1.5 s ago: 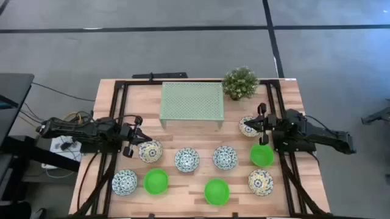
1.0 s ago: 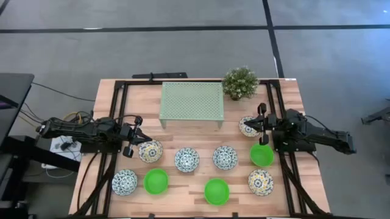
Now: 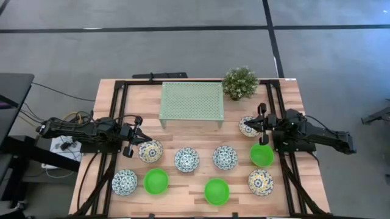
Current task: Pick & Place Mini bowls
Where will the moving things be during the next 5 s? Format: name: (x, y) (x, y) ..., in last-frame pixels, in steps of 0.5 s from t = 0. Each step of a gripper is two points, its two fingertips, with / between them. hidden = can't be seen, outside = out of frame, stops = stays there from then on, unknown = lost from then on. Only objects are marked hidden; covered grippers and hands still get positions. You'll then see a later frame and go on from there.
robot's left gripper: (152, 140)/(152, 140) (152, 140)/(152, 140) (152, 140)/(152, 140) (152, 140)/(152, 140) (152, 140)/(152, 140) (152, 140)/(152, 140) (152, 140)/(152, 140) (152, 140)/(152, 140) (151, 139)/(151, 139) (152, 130)/(152, 130) (151, 115)/(151, 120)

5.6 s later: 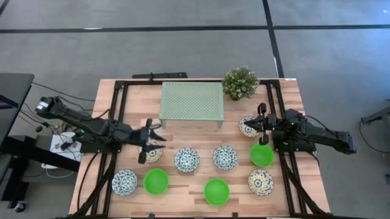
yellow and blue patterned bowl: (151, 151) (151, 151) (151, 151) (151, 150) (152, 148) (156, 137) (161, 119) (166, 101) (164, 97) stops
robot's left gripper: (166, 142)/(165, 147) (155, 153)/(155, 157) (153, 160)/(154, 164) (153, 159)/(154, 163) (155, 158)/(155, 159) (161, 156)/(161, 157) (172, 141)/(172, 142) (169, 112)/(169, 113) (168, 110)/(168, 110) (167, 108)/(167, 110) (167, 103)/(168, 109)
robot's right gripper: (244, 123)/(244, 123) (245, 122)/(244, 121) (249, 113)/(249, 113) (244, 115)/(244, 110) (228, 117)/(228, 113) (223, 120)/(223, 116) (223, 120)/(223, 116) (223, 117)/(223, 113) stops

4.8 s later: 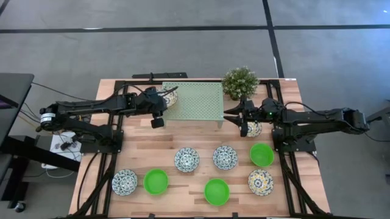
blue and white patterned bowl: (186, 159) (186, 159) (186, 159) (186, 159) (186, 159) (186, 160) (188, 159) (193, 152) (195, 130) (201, 113) (209, 107)
robot's left gripper: (166, 104)/(167, 108) (172, 105)/(174, 113) (177, 134)/(177, 141) (175, 146)/(175, 151) stops
robot's right gripper: (223, 116)/(223, 112) (223, 117)/(223, 113) (218, 125)/(218, 121) (210, 146)/(208, 141) (195, 156)/(194, 152) (192, 154)/(192, 149) (192, 151)/(192, 148) (195, 147)/(195, 146) (198, 119)/(198, 119) (212, 92)/(212, 92) (220, 90)/(220, 90)

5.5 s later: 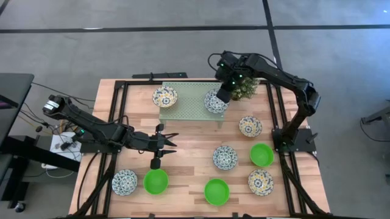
robot's left gripper: (177, 147)/(176, 151) (177, 147)/(176, 151) (177, 146)/(176, 150) (177, 146)/(177, 150) (176, 149)/(176, 153) (175, 154)/(174, 159) (170, 169)/(170, 173) (158, 189)/(159, 193) (159, 194)/(160, 197) (157, 191)/(158, 195) (157, 191)/(158, 195)
robot's right gripper: (222, 92)/(222, 91) (221, 93)/(223, 89) (217, 92)/(219, 85) (219, 103)/(219, 96) (227, 125)/(226, 119) (221, 151)/(220, 145) (218, 152)/(216, 146) (218, 150)/(216, 144) stops

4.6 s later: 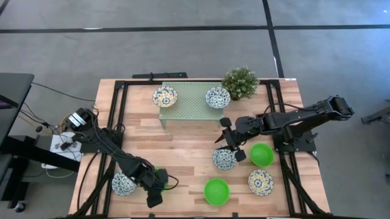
green bowl: (156, 181) (155, 181) (155, 180) (166, 153) (178, 126) (187, 110) (190, 107) (189, 102) (191, 100) stops
robot's left gripper: (158, 190)/(158, 194) (156, 191)/(157, 195) (157, 192)/(158, 193) (169, 174)/(169, 174) (180, 138)/(180, 138) (187, 123)/(187, 123) (187, 117)/(187, 118) (189, 111)/(189, 113) (194, 108)/(194, 111) (195, 105)/(195, 108) (191, 120)/(192, 122)

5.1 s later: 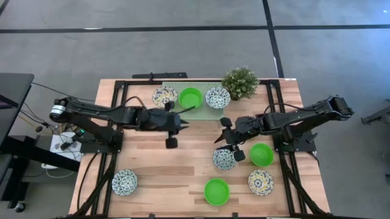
blue and white patterned bowl: (225, 158) (225, 158) (225, 158) (225, 158) (224, 158) (222, 152) (220, 136) (218, 106) (219, 97) stops
robot's left gripper: (188, 124)/(188, 127) (182, 140)/(182, 142) stops
robot's right gripper: (216, 149)/(214, 143) (216, 153)/(214, 148) (223, 167)/(222, 162) (227, 174)/(226, 169) (226, 174)/(226, 169) (224, 168)/(224, 167) (221, 149)/(221, 148) (217, 116)/(217, 116) (217, 108)/(217, 107) stops

